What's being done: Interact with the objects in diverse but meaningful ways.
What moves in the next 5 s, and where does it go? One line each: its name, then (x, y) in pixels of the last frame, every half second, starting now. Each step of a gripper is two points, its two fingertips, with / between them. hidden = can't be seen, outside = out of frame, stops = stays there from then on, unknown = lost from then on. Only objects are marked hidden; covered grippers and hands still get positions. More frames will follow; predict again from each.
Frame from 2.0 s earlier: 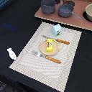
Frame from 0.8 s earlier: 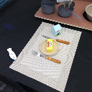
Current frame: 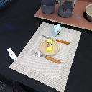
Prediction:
gripper: (62, 4)/(73, 4) (57, 3)/(69, 4) (52, 7)/(65, 9) (46, 16)/(57, 20) (39, 23)/(50, 29) (30, 30)/(41, 37) (21, 34)/(31, 43) (11, 35)/(20, 44) (3, 34)/(14, 41) outside/(14, 39) outside/(13, 36)

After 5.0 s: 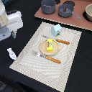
white and blue toy fish: (12, 54) (12, 54) (12, 54) (12, 54) (12, 54) (11, 55) (10, 55) (15, 49) (23, 39) (32, 28) (42, 18)
gripper: outside/(13, 36) (2, 45)/(16, 38) (6, 50)/(19, 43) (6, 54)/(18, 47) (3, 56)/(16, 49) (5, 55)/(13, 51) (7, 54)/(11, 52) (6, 53)/(10, 51) (15, 40)/(19, 38) (27, 27)/(30, 25) (38, 17)/(40, 15)

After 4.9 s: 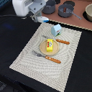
brown toy sausage: (65, 10) (65, 10) (65, 10) (65, 10) (65, 10) (65, 10) (65, 10) (65, 10) (64, 10) (63, 10) (63, 10)
white and blue toy fish: (41, 19) (47, 12) (54, 6) (59, 1) hidden hidden hidden (70, 2) (66, 7) (67, 11) (68, 11)
gripper: (36, 19)/(38, 17) (44, 11)/(46, 9) (50, 5)/(52, 3) (56, 0)/outside outside outside outside (70, 2)/(70, 0) (70, 5)/(70, 3) (67, 5)/outside outside

